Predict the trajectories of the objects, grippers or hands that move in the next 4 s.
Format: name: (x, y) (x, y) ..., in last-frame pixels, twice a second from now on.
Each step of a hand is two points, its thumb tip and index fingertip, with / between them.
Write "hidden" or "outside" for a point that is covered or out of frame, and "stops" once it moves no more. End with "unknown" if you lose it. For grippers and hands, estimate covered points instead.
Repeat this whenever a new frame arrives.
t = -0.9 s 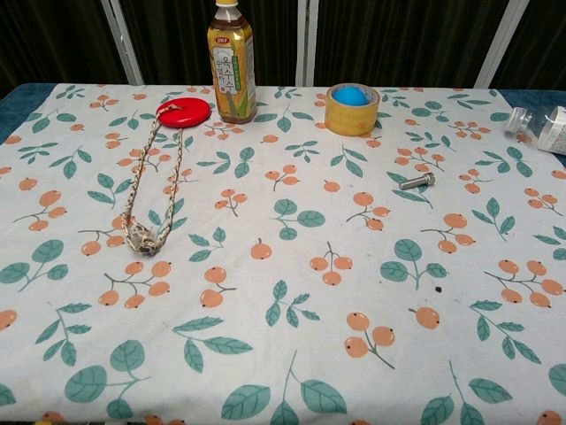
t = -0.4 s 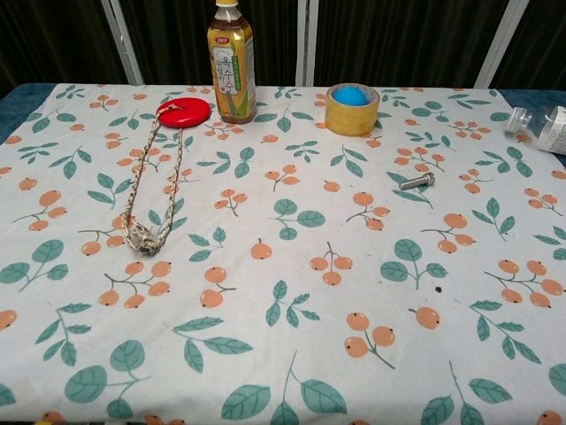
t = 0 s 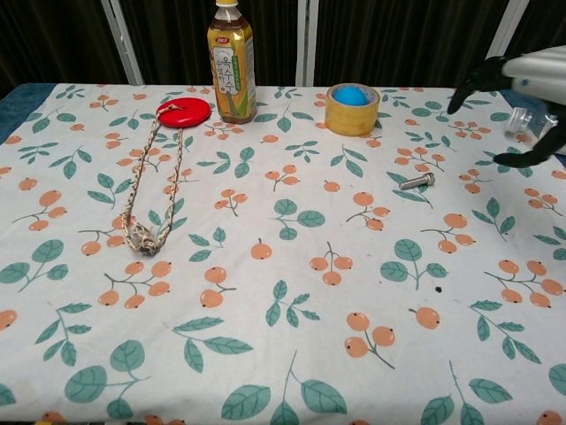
robot hand: (495, 158)/(450, 112) (416, 178)/(396, 164) (411, 190)/(396, 178) (409, 189)/(401, 182) (412, 181)/(404, 176) (428, 173)/(419, 166) (431, 170)/(416, 162) (452, 154)/(429, 130) (482, 132)/(451, 85)

